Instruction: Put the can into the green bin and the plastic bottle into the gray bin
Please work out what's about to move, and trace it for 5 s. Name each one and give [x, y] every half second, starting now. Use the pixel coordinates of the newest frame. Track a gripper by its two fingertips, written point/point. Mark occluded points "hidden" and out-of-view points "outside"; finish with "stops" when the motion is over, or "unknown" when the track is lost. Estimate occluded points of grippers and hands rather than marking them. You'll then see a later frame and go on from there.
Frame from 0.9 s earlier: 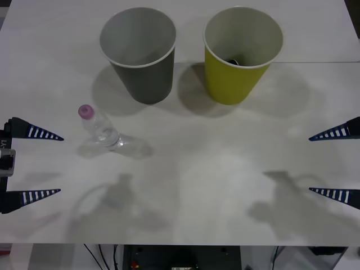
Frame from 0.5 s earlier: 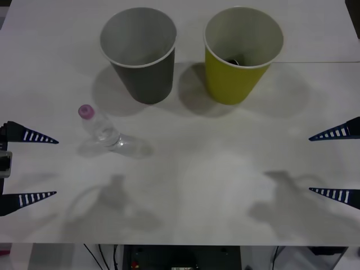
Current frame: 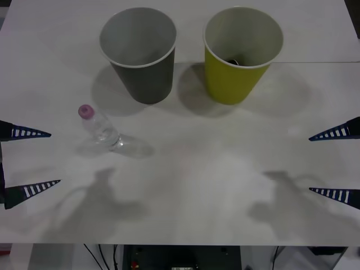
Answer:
clear plastic bottle with pink cap: [101, 129] [101, 129] [101, 129] [101, 129] [101, 129] [101, 129] [101, 129] [95, 125] [86, 117] [76, 110] [73, 87]
robot's left gripper: [56, 181]/[48, 139] [68, 176]/[53, 140] [76, 166]/[58, 134] [87, 154]/[67, 127] [101, 148]/[80, 122] [114, 141]/[93, 116] [117, 132]/[104, 117] [113, 127]/[110, 124] [102, 126]/[99, 122] [92, 118]/[89, 114] [87, 99]/[84, 95]

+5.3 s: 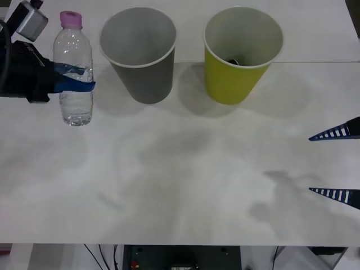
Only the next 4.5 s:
clear plastic bottle with pink cap: [74, 71] [89, 38] [110, 42] [130, 49] [151, 56] [147, 60] [142, 65] stops
robot's left gripper: [89, 82]/[86, 79] [100, 50]/[97, 47] [120, 11]/[116, 8] [138, 2]/[133, 0] [148, 6]/outside [118, 27]/[94, 11] [84, 76]/[67, 46] [63, 134]/[56, 94] [50, 169]/[50, 124] [40, 188]/[44, 142]

